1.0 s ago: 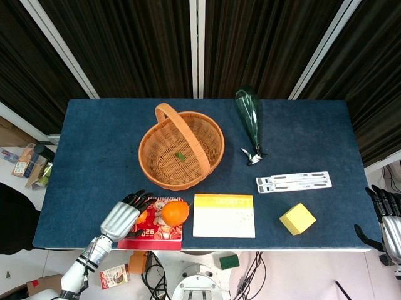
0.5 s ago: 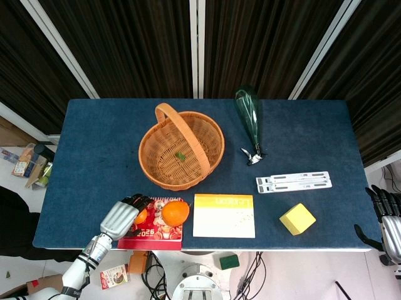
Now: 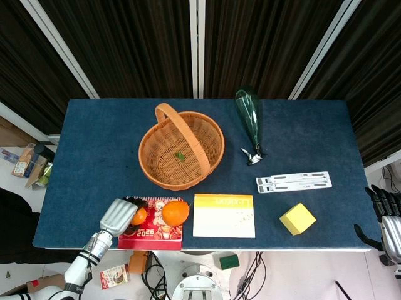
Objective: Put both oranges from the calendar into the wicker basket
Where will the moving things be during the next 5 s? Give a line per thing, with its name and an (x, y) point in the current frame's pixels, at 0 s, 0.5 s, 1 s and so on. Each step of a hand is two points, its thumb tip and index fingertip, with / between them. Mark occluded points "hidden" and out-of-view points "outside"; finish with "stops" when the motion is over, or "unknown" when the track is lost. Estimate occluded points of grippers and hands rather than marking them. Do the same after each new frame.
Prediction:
small orange: (138, 216) (136, 207) (155, 168) (173, 155) (183, 148) (193, 141) stops
left robot hand: (135, 227)/(147, 205) (136, 219)/(144, 197) (157, 180)/(164, 158) (175, 165)/(181, 143) (175, 167)/(183, 139) (152, 190)/(159, 162) (138, 223)/(146, 198) (154, 231)/(164, 193) (170, 231)/(181, 194) (170, 229)/(184, 200) (166, 226)/(180, 198)

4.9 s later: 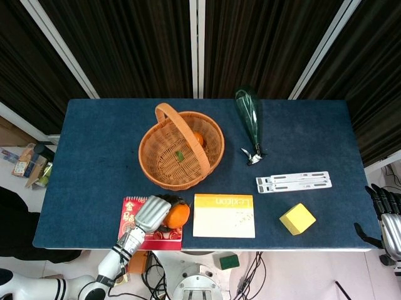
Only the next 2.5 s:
large orange: (176, 215) (154, 193) (159, 168) (161, 161) (163, 161) (165, 162)
left robot hand: (170, 229)/(184, 202) (150, 210)/(162, 179) (158, 183)/(165, 154) (170, 171)/(172, 136) (146, 187)/(148, 151) (126, 201)/(130, 166)

